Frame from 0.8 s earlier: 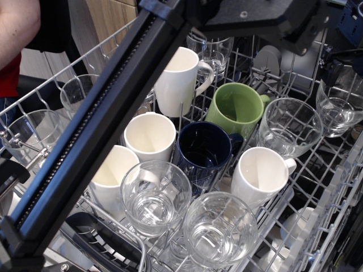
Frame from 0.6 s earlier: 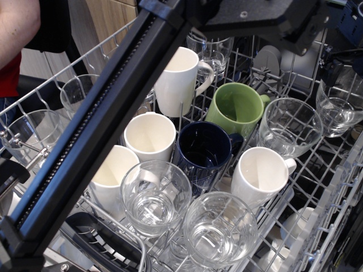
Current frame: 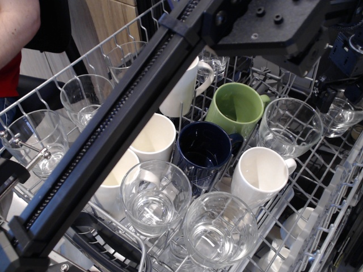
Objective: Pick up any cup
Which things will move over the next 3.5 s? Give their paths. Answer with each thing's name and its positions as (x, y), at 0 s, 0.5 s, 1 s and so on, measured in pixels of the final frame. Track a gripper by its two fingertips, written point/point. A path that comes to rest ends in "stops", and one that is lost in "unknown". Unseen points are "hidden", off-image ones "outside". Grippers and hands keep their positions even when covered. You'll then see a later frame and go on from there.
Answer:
clear drinking glass: (341, 103) (341, 103) (341, 103) (342, 104) (342, 107) (339, 122) (343, 109) (347, 96)
clear drinking glass: (289, 128) (290, 128) (291, 128) (291, 128) (289, 129) (286, 138) stops
black robot gripper: (323, 111)/(356, 103) (321, 119)/(352, 109) (326, 122)/(352, 109) (323, 119)/(345, 107) (324, 118)/(340, 106) (321, 123)/(334, 113) (328, 109)/(341, 98) (335, 94)/(347, 84)

